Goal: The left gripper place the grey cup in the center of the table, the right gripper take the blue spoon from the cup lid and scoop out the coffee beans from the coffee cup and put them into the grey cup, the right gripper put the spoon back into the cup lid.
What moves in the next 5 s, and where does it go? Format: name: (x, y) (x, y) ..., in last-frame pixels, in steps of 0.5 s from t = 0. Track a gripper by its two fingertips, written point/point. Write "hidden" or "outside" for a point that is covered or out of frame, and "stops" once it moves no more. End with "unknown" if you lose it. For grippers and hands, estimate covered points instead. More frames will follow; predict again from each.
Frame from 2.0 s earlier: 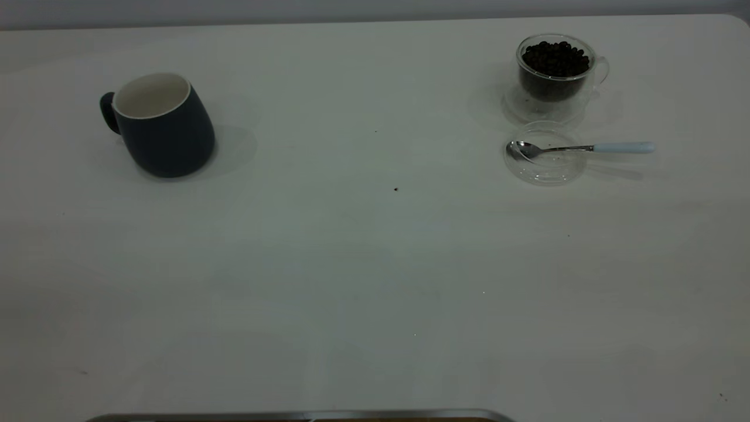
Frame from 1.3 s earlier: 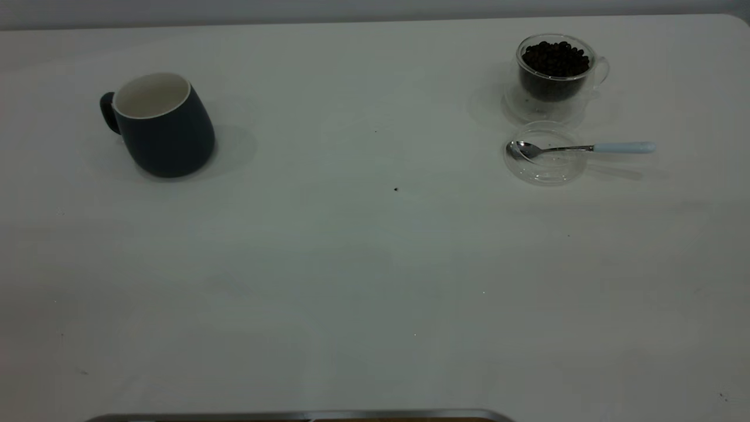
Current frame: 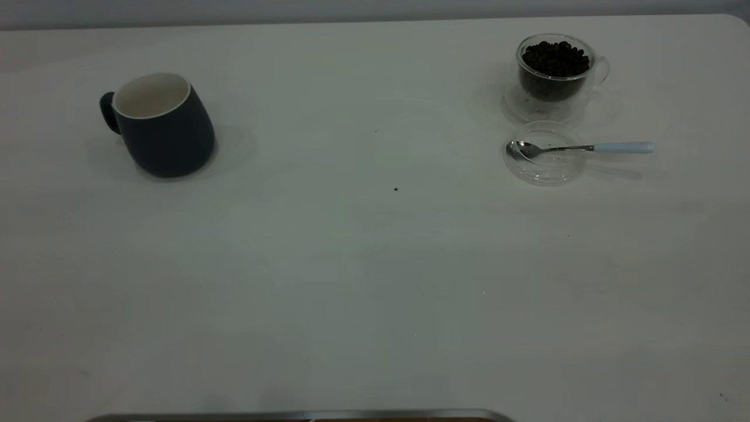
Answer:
dark grey mug: (162, 124) (162, 124) (162, 124) (162, 124) (162, 124) (180, 125) (242, 125) (313, 120) (338, 117) stops
robot's left gripper: outside outside outside (16, 29)/(33, 65) (83, 56)/(83, 88) (132, 87)/(127, 114) (194, 92)/(187, 120) (279, 91)/(275, 120) (301, 87)/(300, 117) (238, 15)/(239, 45) outside

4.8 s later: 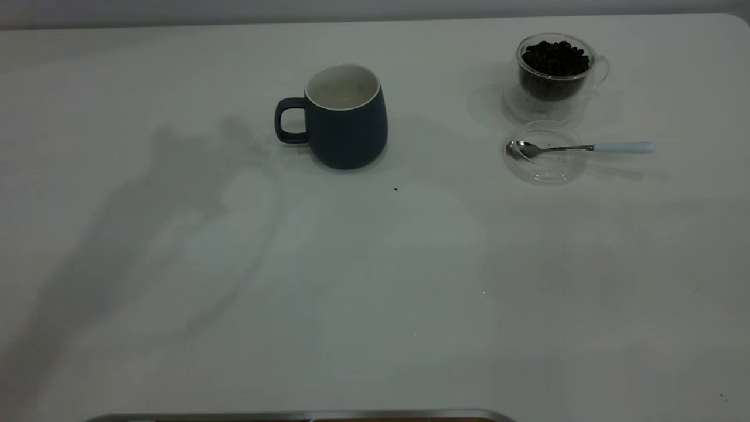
robot's right gripper: outside outside outside outside outside outside outside outside (710, 14)/outside (696, 113)/(732, 135) (669, 109)/(688, 136)

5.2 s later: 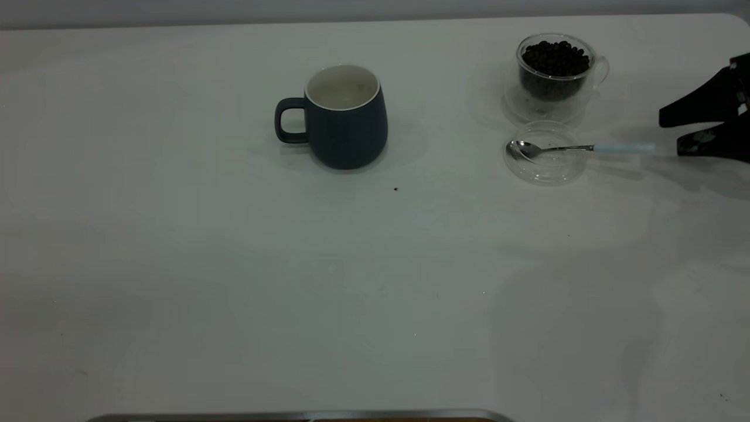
blue-handled spoon: (579, 149) (579, 149) (579, 149) (579, 148) (580, 143) (577, 115) (560, 1) (607, 52) (605, 66) (618, 63) (628, 60)
glass cup of coffee beans: (557, 73) (557, 73) (557, 73) (557, 73) (557, 73) (557, 73) (557, 73) (557, 73) (566, 73) (575, 74) (581, 75)
robot's right gripper: (662, 120)/(678, 148) (640, 128)/(652, 159) (610, 137)/(621, 167) (607, 137)/(617, 167) (610, 148)/(614, 158) (625, 122)/(627, 127) outside (647, 41)/(651, 47) (635, 60)/(639, 66) (635, 60)/(638, 66) (656, 55)/(658, 62)

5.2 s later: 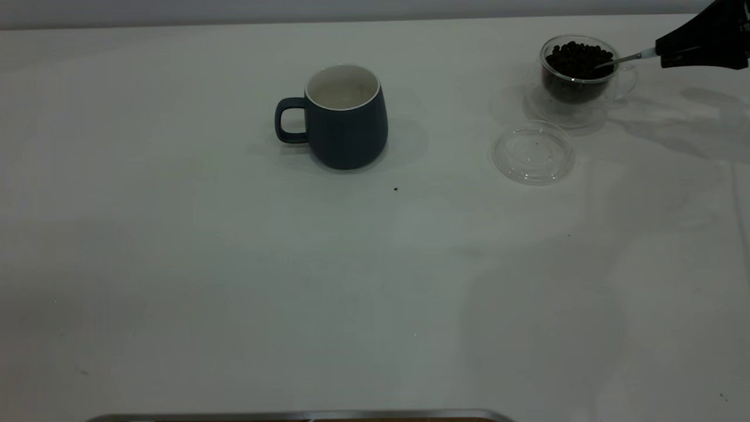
blue-handled spoon: (629, 57) (639, 53) (636, 45) (646, 39) (656, 33) (649, 22) (643, 11) (599, 8) (499, 2) (412, 21) (392, 34)
robot's right gripper: (661, 52)/(663, 59) (675, 48)/(677, 55) (674, 39)/(676, 46) (697, 32)/(699, 40) (697, 28)/(698, 36) outside/(711, 6) (696, 2)/(697, 10) outside/(643, 8) outside (452, 8)/(455, 16) (431, 40)/(435, 44)

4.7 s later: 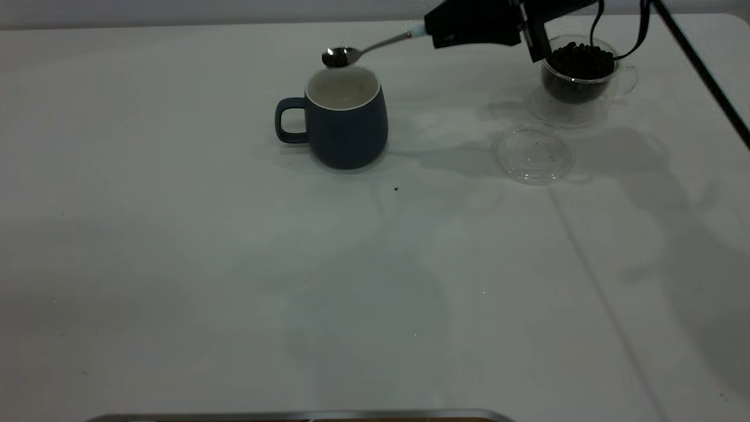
blue-handled spoon: (395, 39) (389, 31) hidden hidden (594, 109) (568, 139) (537, 153) (521, 158) stops
clear cup lid: (533, 152) (533, 152) (533, 152) (533, 152) (533, 152) (528, 152) (510, 149) stops
robot's right gripper: (433, 28)/(437, 35) (420, 24)/(425, 26) outside (686, 3)/(692, 5) (627, 106)/(632, 110) (600, 144)/(605, 147) (577, 158)/(584, 163) (569, 149)/(587, 161) outside outside outside

